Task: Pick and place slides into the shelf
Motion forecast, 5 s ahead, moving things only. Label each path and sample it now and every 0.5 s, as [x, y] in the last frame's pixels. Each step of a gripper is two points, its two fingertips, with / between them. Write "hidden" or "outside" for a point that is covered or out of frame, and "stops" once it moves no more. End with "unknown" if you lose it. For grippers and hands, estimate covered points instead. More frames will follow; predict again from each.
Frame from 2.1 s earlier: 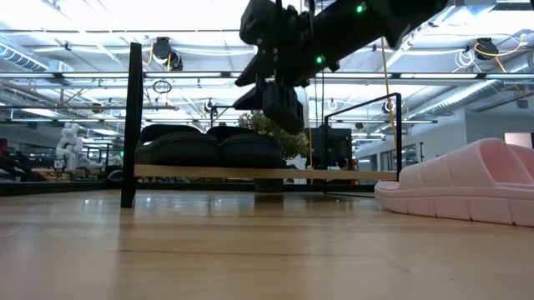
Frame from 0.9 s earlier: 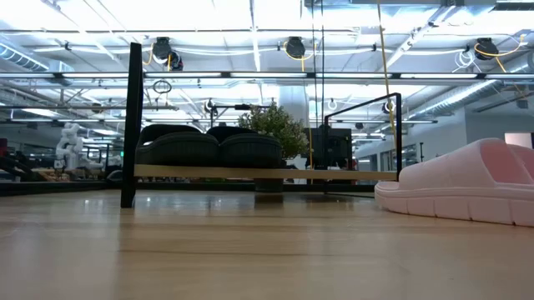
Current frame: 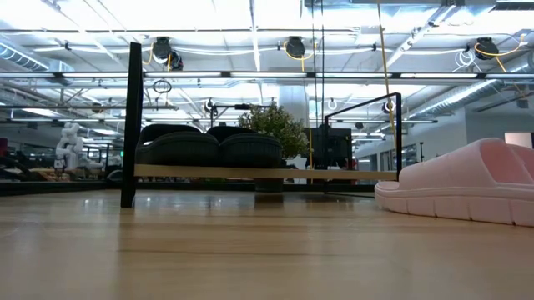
pink slide sandal: [471, 187] [471, 187] [471, 187] [471, 187] [471, 187] [471, 187] [471, 188] [471, 188] [470, 177] [468, 157] [461, 123]
robot's left gripper: outside outside outside [499, 101]/outside [478, 116]/[532, 106] [456, 149]/[504, 145] [460, 156]/[467, 156] [474, 158]/[476, 158] [459, 163]/[461, 163] [449, 151]/[449, 151] [441, 73]/[441, 73]

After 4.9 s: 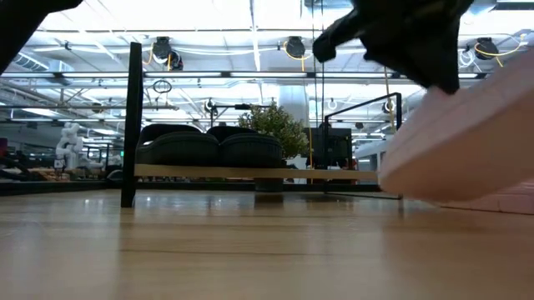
pink slide sandal: [467, 142] [434, 47] [369, 79] [337, 94] [338, 71] [303, 42] [268, 13] hidden hidden [311, 7] [321, 25]
robot's left gripper: [446, 85]/[446, 85] [400, 16]/[400, 16] [336, 59]/[336, 59] [316, 68]/[316, 68] [321, 37]/[321, 37] outside outside outside outside outside [303, 2]/[303, 2]

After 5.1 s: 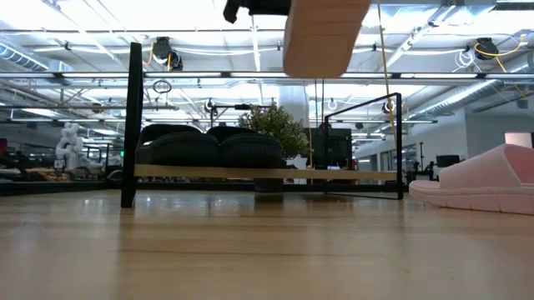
pink slide sandal: [324, 30] [340, 69] [329, 87] [318, 118] [315, 142] [312, 145] [308, 148] [305, 150] stops
robot's left gripper: [305, 8]/[305, 8] [311, 54]/[311, 54] [301, 74]/[301, 74] [296, 98]/[296, 98] [291, 118]/[291, 118] [283, 125]/[283, 125] [276, 132]/[276, 132] [276, 133]/[277, 134] [275, 133]/[278, 134] [273, 132]/[281, 135] [278, 108]/[288, 111]

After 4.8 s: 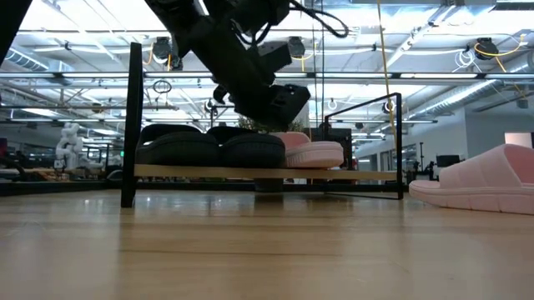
robot's left gripper: [277, 125]/[286, 128] [279, 56]/[289, 56] [264, 4]/[273, 2] [264, 3]/outside [268, 2]/outside [268, 1]/outside outside stops
robot's right gripper: outside outside outside outside outside outside outside outside outside outside [495, 19]/[471, 22]

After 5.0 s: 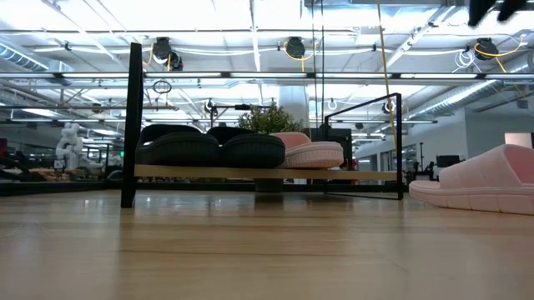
pink slide sandal: [484, 183] [484, 183] [484, 183] [483, 183] [482, 184] [481, 184] [481, 186] [487, 158] [433, 60] [380, 61] [368, 88]
robot's left gripper: outside outside outside outside outside outside outside outside outside outside/[248, 3] [229, 19]/[237, 25]
robot's right gripper: [495, 19]/[471, 22] outside/[514, 93] outside/[511, 122] [532, 138]/[503, 134] [532, 138]/[503, 135] [495, 161]/[476, 154] [485, 164]/[484, 164] [489, 120]/[489, 120] [407, 26]/[407, 26] [347, 46]/[347, 46] [335, 65]/[335, 65]

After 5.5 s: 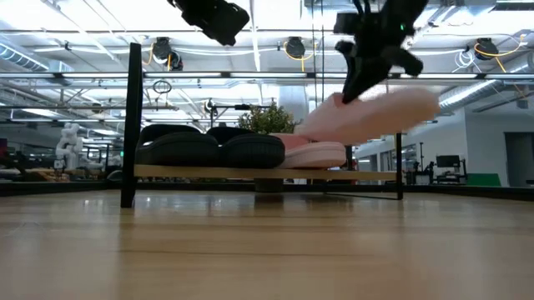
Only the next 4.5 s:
pink slide sandal: [365, 117] [363, 116] [356, 108] [353, 113] [349, 116] [343, 120] [342, 121] [349, 134] [349, 136] [347, 146]
robot's left gripper: [227, 38]/[235, 44] [231, 46]/[238, 51] [231, 46]/[238, 51] [231, 46]/[238, 51] [231, 46]/[238, 51] [235, 48]/[242, 53] [236, 48]/[242, 53] [236, 47]/[243, 51] [236, 46]/[243, 51] [238, 41]/[244, 46]
robot's right gripper: [343, 97]/[343, 97] [342, 106]/[342, 106] [340, 90]/[340, 90] [335, 92]/[335, 92] [329, 103]/[329, 103] [329, 100]/[329, 100] [329, 100]/[329, 100] [335, 114]/[335, 114] [332, 117]/[332, 117] [328, 132]/[328, 132]

